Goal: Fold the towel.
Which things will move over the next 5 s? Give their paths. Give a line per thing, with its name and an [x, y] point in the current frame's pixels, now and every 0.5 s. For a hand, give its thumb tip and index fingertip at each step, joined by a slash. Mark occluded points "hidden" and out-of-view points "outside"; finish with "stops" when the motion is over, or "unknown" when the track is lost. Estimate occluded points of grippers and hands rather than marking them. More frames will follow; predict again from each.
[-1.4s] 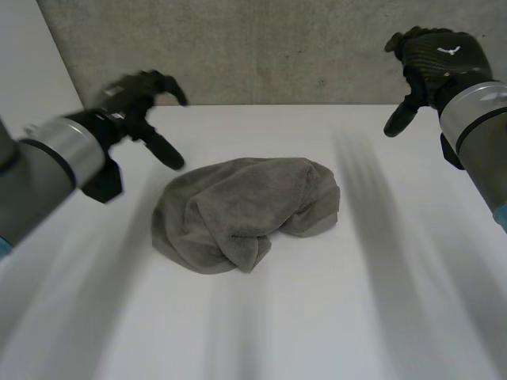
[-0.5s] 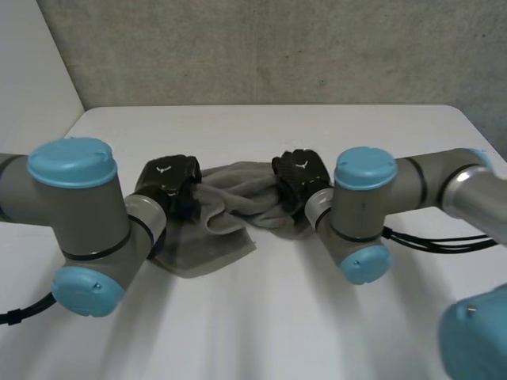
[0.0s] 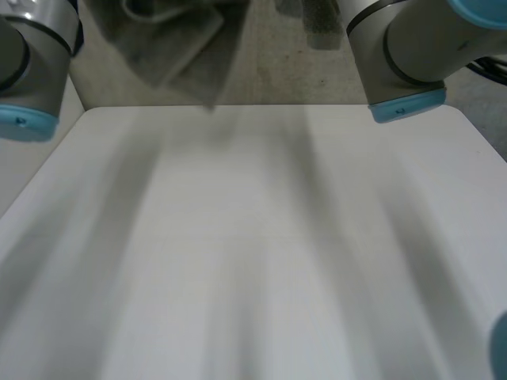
gray towel: [202, 16] [222, 79] [242, 143] [261, 206] [261, 206] [251, 212] [241, 217] [231, 223] [235, 214] [239, 205] [243, 198]
left robot hand: outside outside outside [153, 226]/[170, 176] [189, 226]/[202, 188] [181, 195]/[192, 166] [173, 165]/[182, 145] [165, 135]/[173, 123] [169, 145]/[176, 135] [174, 156]/[180, 146] [176, 161]/[182, 152]
right robot hand: outside outside outside [353, 203]/[324, 151] [323, 275]/[294, 222] [310, 265]/[281, 217] [297, 255]/[269, 211] [284, 245]/[256, 206] [307, 231]/[282, 187] [331, 217]/[308, 169] [340, 209]/[321, 159]

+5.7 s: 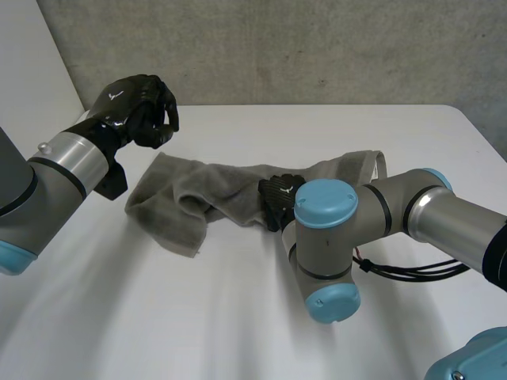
gray towel: [250, 198] [250, 198] [247, 200] [246, 203] [242, 198] [224, 169] [205, 140] [147, 104] [123, 146] [163, 165] [242, 215]
left robot hand: [167, 133]/[175, 128] [184, 178]/[192, 145] [199, 220]/[207, 183] [203, 240]/[214, 211] [196, 239]/[212, 208] [158, 154]/[172, 130] [121, 69]/[131, 51] outside [148, 138]/[154, 121] [199, 164]/[207, 146] [200, 163]/[210, 134]
right robot hand: [273, 227]/[264, 198] [288, 215]/[281, 187] [321, 197]/[314, 172] [344, 185]/[338, 164] [356, 178]/[351, 160] outside outside outside [331, 175]/[299, 121] [341, 198]/[313, 139] [351, 188]/[329, 124]

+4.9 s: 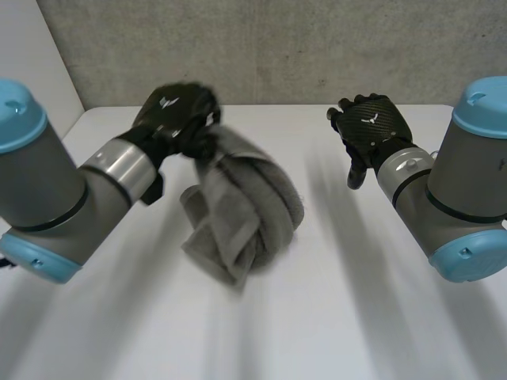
gray towel: [244, 210] [234, 237] [236, 237] [223, 198] [224, 134] [202, 135] [206, 194] stops
left robot hand: [210, 144]/[216, 122] [162, 238]/[186, 183] [186, 230]/[196, 203] [168, 166]/[174, 143] [150, 61]/[156, 42] [148, 94]/[154, 77] [148, 222]/[163, 195] [162, 256]/[178, 207] [135, 255]/[153, 211] [136, 273]/[153, 239] [118, 234]/[129, 208]
right robot hand: [353, 184]/[332, 119] [344, 207]/[319, 146] [306, 222]/[289, 193] [309, 155]/[286, 131] [307, 55]/[291, 38] [285, 117]/[259, 94] [290, 239]/[258, 207] [290, 241]/[265, 206] [292, 245]/[265, 208] [292, 247]/[265, 209] [291, 252]/[266, 216]

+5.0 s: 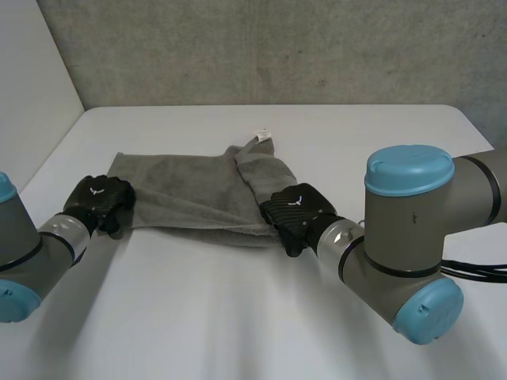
gray towel: [202, 195] [206, 196] [207, 197] [202, 196] [190, 197] [186, 197] [203, 167] [209, 117] [202, 36] [213, 129] [218, 170]
left robot hand: [118, 234]/[129, 208] [115, 218]/[125, 198] [104, 201]/[112, 186] [59, 179]/[65, 165] [31, 175]/[36, 165] [25, 172]/[29, 161] [12, 97]/[15, 84] [4, 51]/[6, 38] outside [69, 169]/[78, 164] [67, 168]/[75, 163]
right robot hand: [291, 252]/[266, 216] [290, 254]/[265, 219] [295, 253]/[268, 213] [323, 234]/[285, 175] [301, 236]/[280, 198] [283, 241]/[265, 209] [344, 124]/[325, 99] [380, 54]/[360, 33] outside [334, 224]/[311, 196] [339, 225]/[320, 194]

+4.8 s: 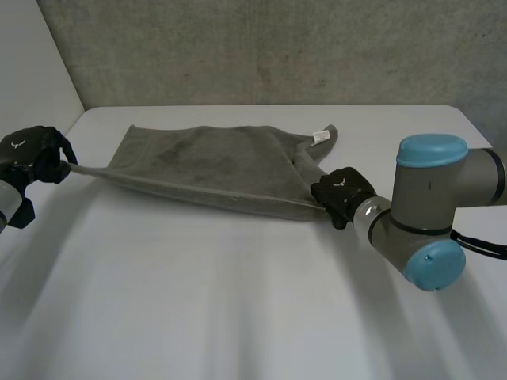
gray towel: [218, 168] [219, 172] [221, 171] [228, 160] [256, 186] [268, 203] [267, 205] [266, 207] [266, 207] [266, 207] [279, 208]
left robot hand: [67, 168]/[74, 163] [68, 168]/[77, 164] [68, 164]/[77, 160] [58, 144]/[67, 139] [55, 141]/[67, 135] [105, 149]/[113, 139] [118, 159]/[122, 125] [125, 172]/[127, 125] [123, 192]/[127, 144] [121, 211]/[127, 164] [117, 218]/[122, 170]
right robot hand: [337, 225]/[316, 195] [341, 226]/[325, 193] [350, 214]/[339, 181] [388, 162]/[375, 135] [432, 153]/[398, 121] [401, 173]/[382, 152] [404, 144]/[384, 101] [407, 142]/[386, 88] [409, 181]/[389, 133] [411, 220]/[391, 179] [431, 238]/[411, 201]

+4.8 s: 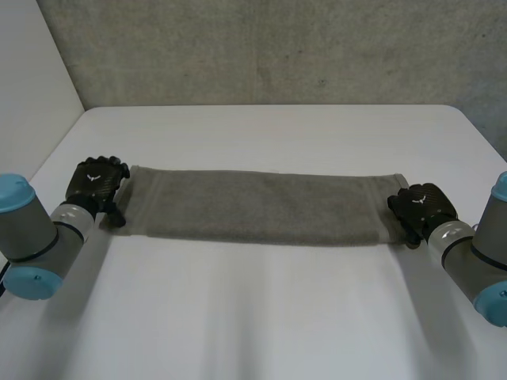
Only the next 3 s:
gray towel: [266, 207] [298, 210] [304, 214] [272, 217] [246, 220] [255, 220] [295, 231]
left robot hand: [120, 222]/[127, 176] [113, 211]/[116, 160] [112, 204]/[113, 151] [121, 206]/[122, 152] [130, 208]/[131, 153] [138, 212]/[140, 157] [141, 214]/[143, 158]
right robot hand: [412, 243]/[393, 206] [458, 229]/[438, 195] [454, 218]/[432, 185] [372, 212]/[348, 175] [312, 214]/[288, 176] [345, 241]/[331, 211] [397, 240]/[380, 214]

